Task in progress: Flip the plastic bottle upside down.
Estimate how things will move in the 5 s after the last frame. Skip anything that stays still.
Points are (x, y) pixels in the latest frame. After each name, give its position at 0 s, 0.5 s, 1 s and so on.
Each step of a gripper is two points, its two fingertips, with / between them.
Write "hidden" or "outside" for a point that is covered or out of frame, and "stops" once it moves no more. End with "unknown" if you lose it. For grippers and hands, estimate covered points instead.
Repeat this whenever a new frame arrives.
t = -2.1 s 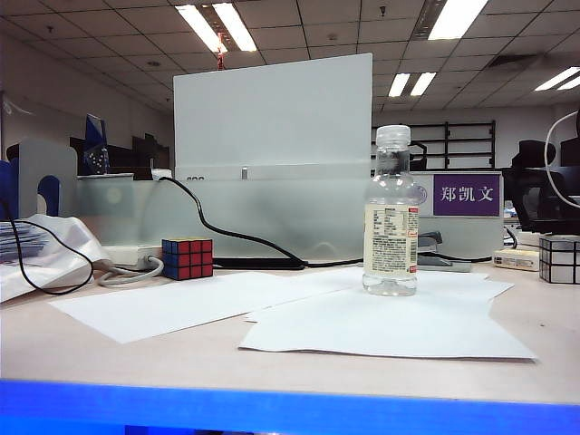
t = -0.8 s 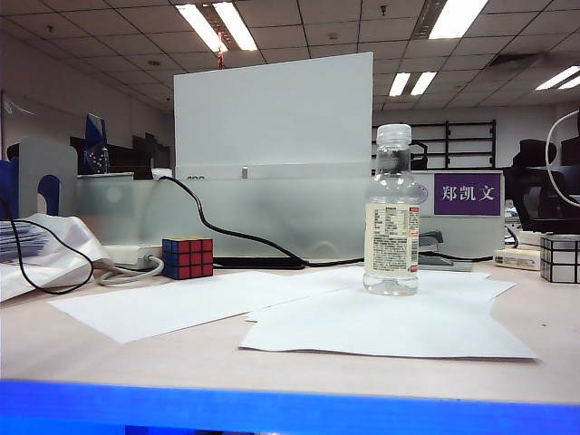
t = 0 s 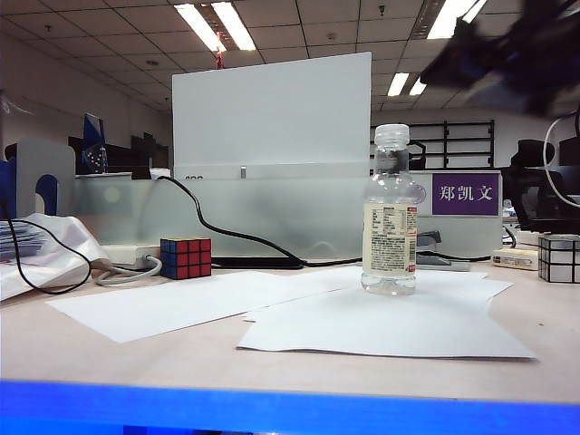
clear plastic bottle: (391, 212) (391, 212) (392, 212) (393, 213) (384, 200) (335, 118) (301, 3) hidden hidden hidden hidden
robot's right gripper: (411, 84)/(459, 103) (363, 118)/(411, 132) (360, 144)/(407, 152) (382, 150)/(403, 153) (376, 145)/(397, 153) (373, 56)/(385, 78) outside outside outside stops

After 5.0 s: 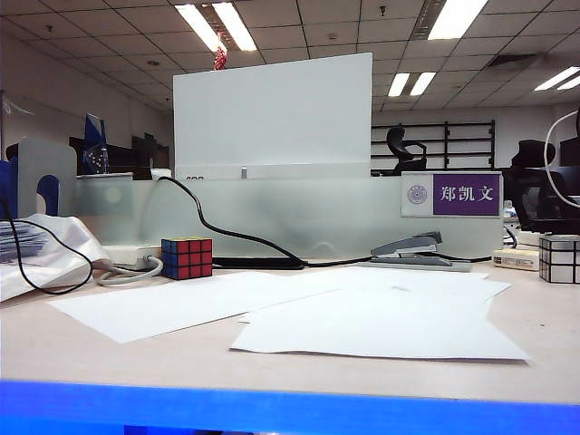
clear plastic bottle: hidden hidden hidden hidden hidden hidden hidden (169, 118) (192, 206) (200, 207) (201, 207)
robot's left gripper: outside outside outside outside outside outside outside (205, 86)/(216, 70) (220, 161)/(231, 152) (225, 162)/(235, 155) (224, 162)/(237, 154)

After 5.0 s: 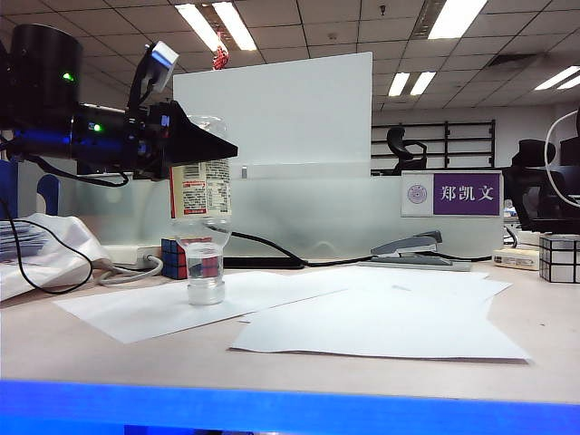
robot's left gripper: (224, 162)/(238, 154) (225, 136)/(242, 117) outside outside outside outside outside outside outside outside outside

